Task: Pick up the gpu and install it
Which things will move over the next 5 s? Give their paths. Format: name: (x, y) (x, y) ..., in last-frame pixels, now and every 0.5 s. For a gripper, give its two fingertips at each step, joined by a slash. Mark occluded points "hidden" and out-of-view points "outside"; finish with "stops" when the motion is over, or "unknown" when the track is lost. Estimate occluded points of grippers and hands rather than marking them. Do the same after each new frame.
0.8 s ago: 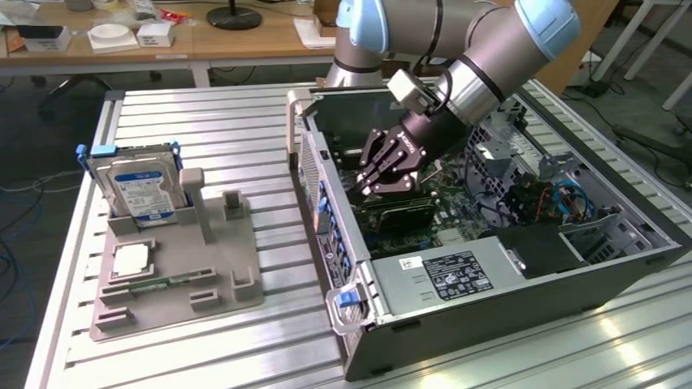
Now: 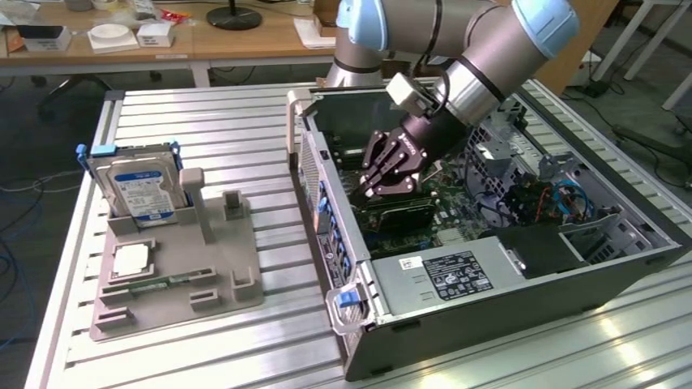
gripper: (356, 206)/(356, 206) (362, 209)/(362, 209) (359, 211)/(359, 211) (358, 215)/(358, 215) (359, 221)/(359, 221) (358, 225)/(358, 225) (355, 229)/(355, 229) (351, 230)/(351, 230) stops

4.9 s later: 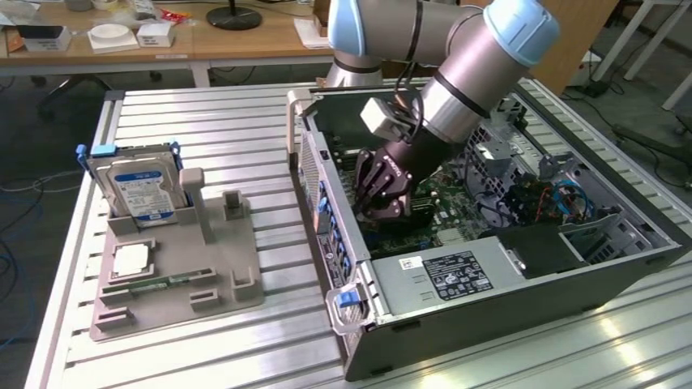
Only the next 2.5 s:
gripper: (349, 228)/(349, 229) (352, 233)/(352, 233) (355, 232)/(355, 233) (359, 232)/(359, 232) (362, 234)/(362, 234) (366, 234)/(366, 234)

